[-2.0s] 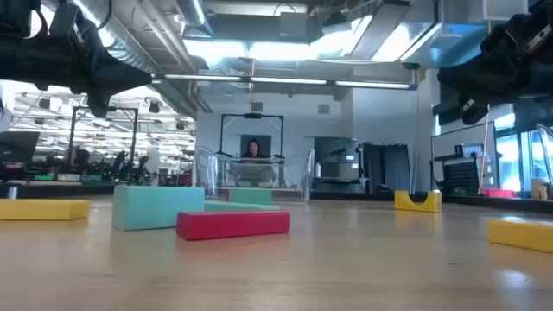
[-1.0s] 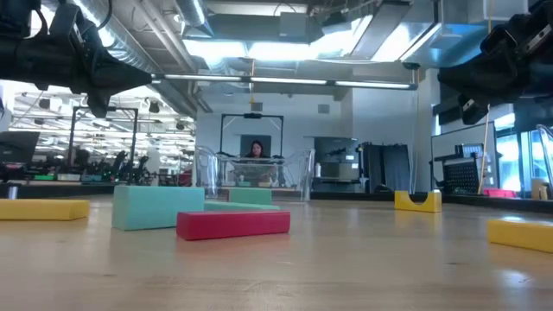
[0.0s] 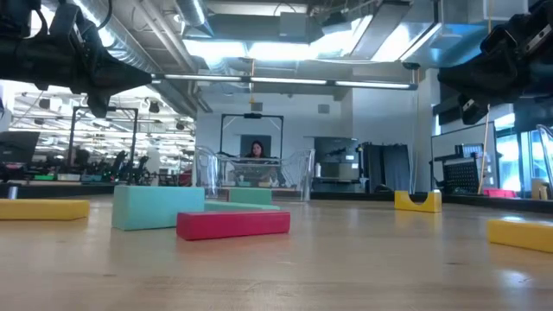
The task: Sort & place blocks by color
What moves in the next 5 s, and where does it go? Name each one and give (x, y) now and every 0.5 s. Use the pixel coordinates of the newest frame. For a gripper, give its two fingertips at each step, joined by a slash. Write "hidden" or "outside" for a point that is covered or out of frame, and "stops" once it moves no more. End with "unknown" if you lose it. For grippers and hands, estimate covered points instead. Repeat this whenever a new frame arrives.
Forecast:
yellow arch block: (418, 201) (418, 201) (418, 201) (418, 201) (418, 201) (418, 201) (418, 201) (415, 184) (368, 118) (300, 37) (292, 7)
robot's right gripper: (439, 76)/(437, 79) (436, 65)/(435, 67) (452, 12)/(450, 16) (398, 30)/(402, 55) (440, 132)/(455, 139) (428, 189)/(440, 187) (426, 214)/(437, 208) (436, 206)/(440, 203) (372, 123)/(377, 132) (284, 1)/(284, 19) outside/(284, 17)

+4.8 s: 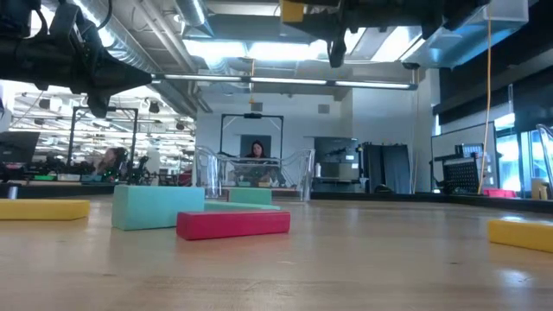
yellow arch block: (292, 8) (292, 5) (292, 3) (290, 2) (288, 1) (275, 2) (254, 4) (242, 4) hidden hidden hidden
robot's left gripper: (151, 79)/(151, 79) (152, 70)/(152, 70) (159, 27)/(158, 23) outside outside outside outside outside outside outside outside
robot's right gripper: (284, 1)/(284, 19) outside/(284, 17) outside/(284, 15) outside/(284, 12) outside/(279, 9) outside/(279, 8) outside/(280, 11) outside/(331, 25) outside/(340, 10) outside/(342, 15) outside/(342, 18)

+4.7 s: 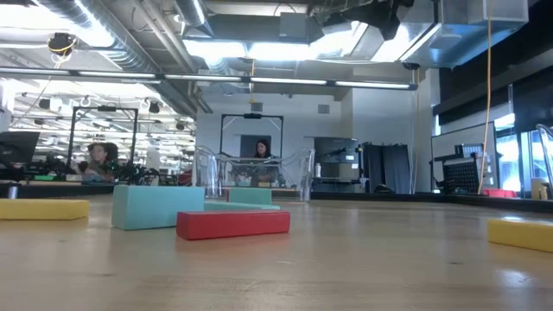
red triangular block: hidden hidden hidden hidden hidden hidden hidden hidden hidden (262, 101) (241, 40)
robot's left gripper: outside outside outside outside outside outside (250, 78)/(248, 63) (246, 175)/(231, 177) (242, 207)/(229, 212) (247, 131)/(246, 129) (229, 40)/(232, 31)
robot's right gripper: outside/(342, 16) outside/(342, 18) outside/(342, 19) outside/(344, 25) outside/(344, 25) outside/(343, 15) outside/(343, 17) outside/(344, 20) outside/(345, 23) outside/(346, 28) (312, 8)/(315, 49)

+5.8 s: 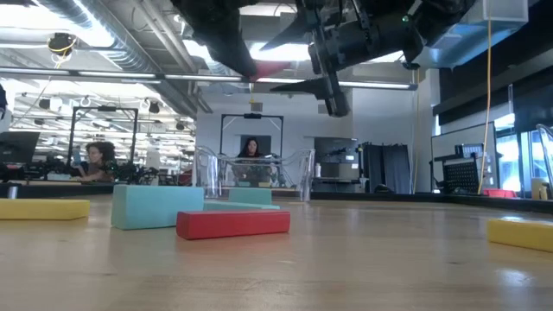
red triangular block: (267, 69) (266, 68) (295, 69) hidden hidden hidden hidden hidden hidden hidden hidden
robot's left gripper: (256, 78)/(256, 74) (254, 80)/(254, 76) (244, 57)/(246, 47) (233, 11)/outside outside outside outside outside outside outside (222, 12)/outside
robot's right gripper: (260, 54)/(271, 90) (264, 64)/(266, 72) (293, 65)/(295, 70) (341, 27)/(342, 31) outside outside outside outside outside outside outside

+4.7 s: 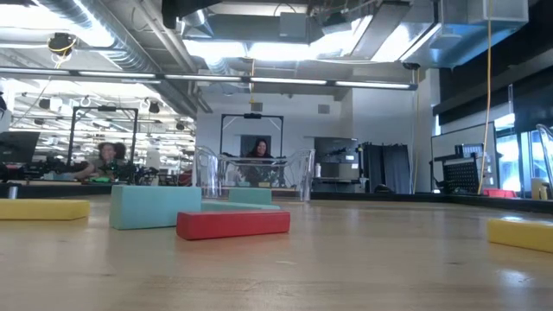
small red block: hidden hidden hidden hidden hidden hidden (215, 17) (239, 12) (280, 3) hidden hidden
robot's left gripper: outside (217, 34)/(221, 5) (154, 118)/(176, 101) (133, 175)/(171, 175) (131, 203)/(172, 202) (134, 205)/(157, 206) (199, 96)/(206, 88) (262, 4)/outside (289, 9)/outside outside outside
robot's right gripper: outside outside/(405, 25) (361, 13)/(363, 45) (361, 35)/(366, 62) (362, 37)/(366, 63) (362, 37)/(366, 63) (357, 14)/(360, 47) outside/(334, 21) outside/(305, 13) outside/(284, 10) outside

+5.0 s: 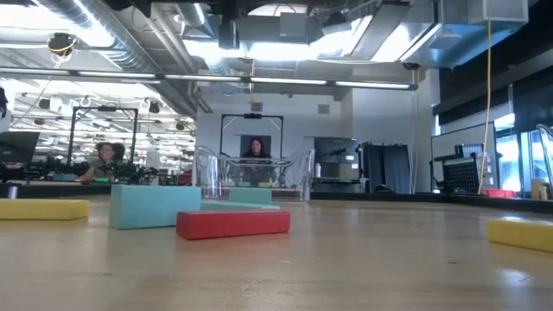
small red block: hidden hidden hidden (375, 5) (435, 7) (516, 7) hidden hidden hidden hidden hidden
robot's left gripper: outside outside outside (262, 0)/outside (238, 25)/(240, 11) (239, 17)/(240, 6) (236, 25)/(240, 16) (236, 27)/(239, 19) (237, 25)/(240, 17) stops
robot's right gripper: outside outside outside outside outside/(411, 17) outside outside outside outside outside/(441, 29) (389, 12)/(343, 47)

